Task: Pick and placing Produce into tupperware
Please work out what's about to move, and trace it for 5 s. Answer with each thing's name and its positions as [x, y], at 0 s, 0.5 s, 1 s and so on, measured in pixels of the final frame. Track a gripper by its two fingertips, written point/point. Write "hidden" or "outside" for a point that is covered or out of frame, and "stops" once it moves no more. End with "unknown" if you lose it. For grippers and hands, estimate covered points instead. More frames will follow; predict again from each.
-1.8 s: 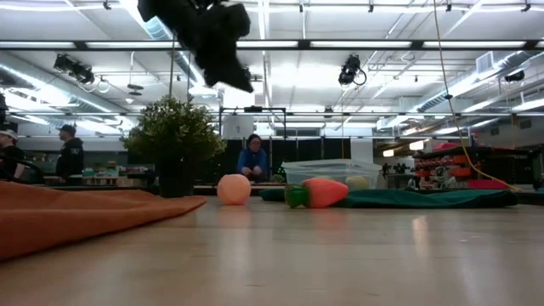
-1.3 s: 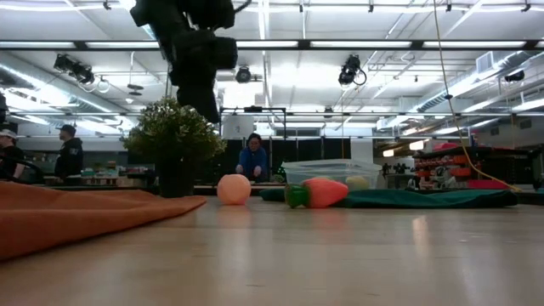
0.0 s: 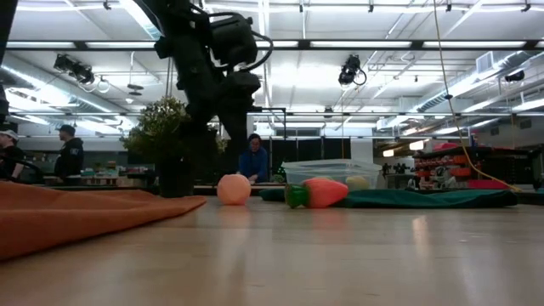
round orange toy fruit: [234, 190] [234, 190] [234, 190] [234, 190] [246, 176] [275, 143] [301, 114] [311, 103] [320, 121] [327, 132] [331, 147]
robot's left gripper: [221, 168]/[245, 153] [224, 184]/[248, 175] [224, 196]/[250, 188] [230, 198]/[252, 191] [231, 198]/[251, 191] [249, 185]/[269, 174] [300, 117]/[316, 101] [309, 101]/[322, 86] [316, 138]/[331, 126] [320, 135]/[335, 129] [327, 154]/[342, 149]

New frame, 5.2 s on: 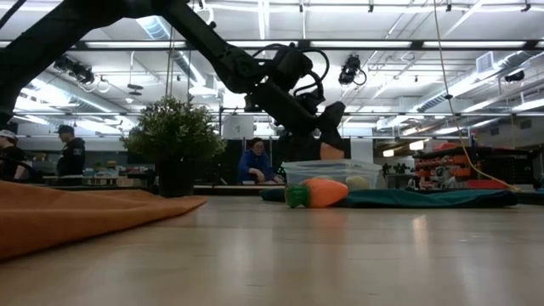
round orange toy fruit: [332, 153] [326, 162] [323, 170] [322, 177] [328, 181] stops
robot's left gripper: [328, 153]/[343, 148] [324, 161]/[340, 158] [315, 171]/[332, 169] [314, 171]/[335, 168] [323, 155]/[342, 148] [309, 125]/[325, 111] [316, 121]/[333, 101] [267, 52]/[277, 34] outside outside outside
robot's right gripper: outside outside outside outside outside outside outside [366, 10]/[383, 34] [321, 56]/[331, 75] [310, 122]/[313, 136] [307, 131]/[308, 145]

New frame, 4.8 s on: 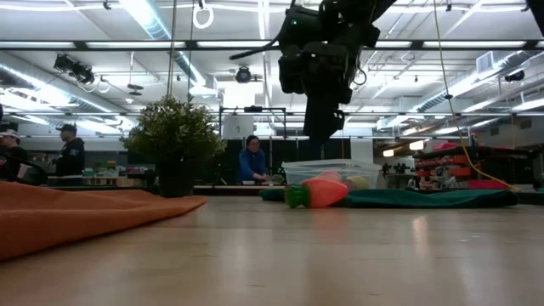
toy carrot with green top: [316, 193] [316, 193] [316, 193] [316, 194] [318, 193] [314, 177] [280, 115] [292, 124] [318, 139] [341, 153] [344, 162]
robot's right gripper: [307, 134]/[310, 147] [315, 145]/[309, 155] [329, 172]/[316, 177] [338, 191]/[322, 194] [331, 195]/[324, 196] [327, 180]/[322, 182] [291, 117]/[287, 121] [295, 123]/[298, 126] [327, 138]/[334, 140] [339, 155]/[346, 156] [342, 171]/[349, 171]

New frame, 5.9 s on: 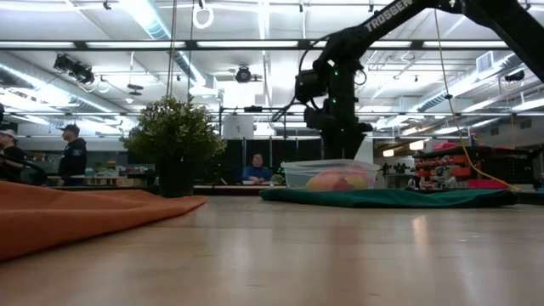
robot's left gripper: outside outside outside outside outside outside outside outside outside [129, 30]/[129, 29] [135, 49]/[135, 49]
robot's right gripper: [336, 164]/[347, 164] [324, 136]/[334, 136] [320, 124]/[320, 124] [309, 39]/[309, 39] [338, 12]/[338, 12] [385, 23]/[385, 23] [406, 27]/[406, 27] [399, 30]/[399, 30] stops

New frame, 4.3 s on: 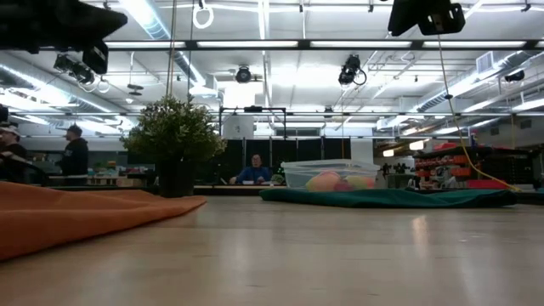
robot's left gripper: [126, 18]/[126, 17] [135, 49]/[134, 48] [138, 69]/[138, 68] [134, 67]/[134, 67] [134, 66]/[133, 66] [137, 75]/[135, 72] stops
robot's right gripper: [393, 33]/[393, 33] [395, 31]/[395, 31] [398, 29]/[398, 29] [386, 21]/[386, 21] [417, 12]/[417, 12] [453, 26]/[453, 26] [497, 30]/[497, 30] [503, 21]/[503, 21] [472, 13]/[472, 13] [448, 31]/[448, 31] [443, 41]/[443, 41]

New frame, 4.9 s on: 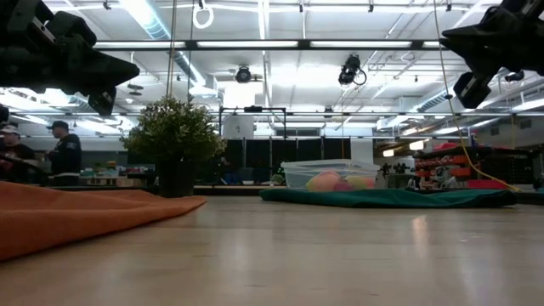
robot's right gripper: [443, 38]/[443, 38] [442, 59]/[442, 59] [434, 75]/[434, 75] [432, 93]/[432, 93] [432, 66]/[432, 66] [433, 65]/[433, 65] [425, 65]/[425, 65] [427, 85]/[427, 85] stops

